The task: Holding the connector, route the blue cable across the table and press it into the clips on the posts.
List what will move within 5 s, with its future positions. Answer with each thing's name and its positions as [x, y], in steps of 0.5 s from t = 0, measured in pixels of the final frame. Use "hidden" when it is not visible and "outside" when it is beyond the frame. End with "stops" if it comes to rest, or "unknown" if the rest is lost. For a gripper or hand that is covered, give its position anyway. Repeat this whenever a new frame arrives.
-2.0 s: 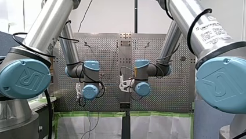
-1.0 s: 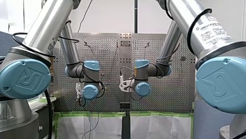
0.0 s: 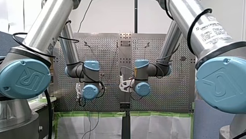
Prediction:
blue cable with connector: [95, 111] [95, 111] [95, 111] [95, 111] [95, 112] [92, 111] [91, 111] [89, 107] [86, 100] [83, 95] [81, 90]
robot's left gripper: [100, 84] [100, 84] [100, 84] [100, 84] [100, 84] [96, 88] [95, 89] [92, 83] [88, 73] [84, 63] [80, 52]
robot's right gripper: [131, 83] [131, 83] [131, 83] [130, 85] [130, 90] [130, 90] [130, 90] [128, 80] [124, 63] [121, 50] [117, 49]

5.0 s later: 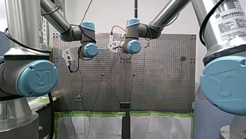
blue cable with connector: [81, 90] [79, 87] [78, 86] [75, 85] [74, 84] [79, 84] [79, 84] [76, 84] [73, 84] [73, 85] [76, 87]
robot's left gripper: [80, 52] [78, 47] [76, 49] [73, 48] [76, 45] [80, 43] [79, 44] [78, 43] [77, 43] [79, 45] [80, 50]
robot's right gripper: [117, 49] [113, 46] [110, 48] [107, 46] [106, 40] [104, 41] [102, 43] [103, 44] [105, 42] [107, 42] [108, 42]

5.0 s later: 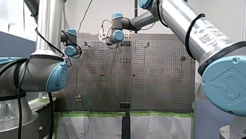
blue cable with connector: [76, 87] [76, 86] [81, 86] [80, 84] [80, 84] [81, 84] [81, 84] [82, 85] [81, 86] [79, 87] [77, 89]
robot's left gripper: [80, 50] [79, 48] [79, 50] [80, 46] [84, 44] [89, 43] [92, 43] [95, 46] [94, 49] [93, 51] [93, 56]
robot's right gripper: [108, 42] [108, 43] [107, 50] [108, 55] [108, 55] [109, 55] [110, 55] [111, 55] [111, 55] [112, 57] [114, 65]

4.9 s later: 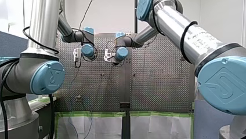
robot's left gripper: [93, 55] [93, 60] [93, 68] [93, 73] [95, 74] [94, 76] [93, 74] [95, 77] [92, 78] [93, 79] [92, 81]
robot's right gripper: [114, 63] [115, 65] [115, 70] [116, 73] [118, 73] [117, 72] [119, 72] [121, 72] [122, 71] [121, 71] [120, 72]

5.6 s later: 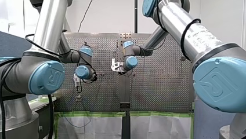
blue cable with connector: [75, 87] [74, 86] [74, 86] [73, 85] [73, 85] [73, 85] [73, 84] [72, 81] [70, 76] stops
robot's left gripper: [96, 76] [104, 74] [111, 70] [110, 72] [110, 74] [110, 74] [109, 68] [108, 60] [108, 46] [110, 44] [110, 44]
robot's right gripper: [120, 72] [120, 74] [121, 73] [122, 72] [121, 72] [121, 71] [122, 63] [124, 53] [126, 41] [127, 46] [128, 42]

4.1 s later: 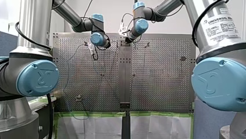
robot's left gripper: [109, 43] [110, 45] [111, 44] [113, 48] [111, 49] [111, 51] [111, 50] [114, 40] [122, 40] [124, 43] [124, 40]
robot's right gripper: [126, 41] [127, 46] [128, 42] [132, 43] [133, 45] [133, 45] [134, 44] [135, 42] [137, 43] stops

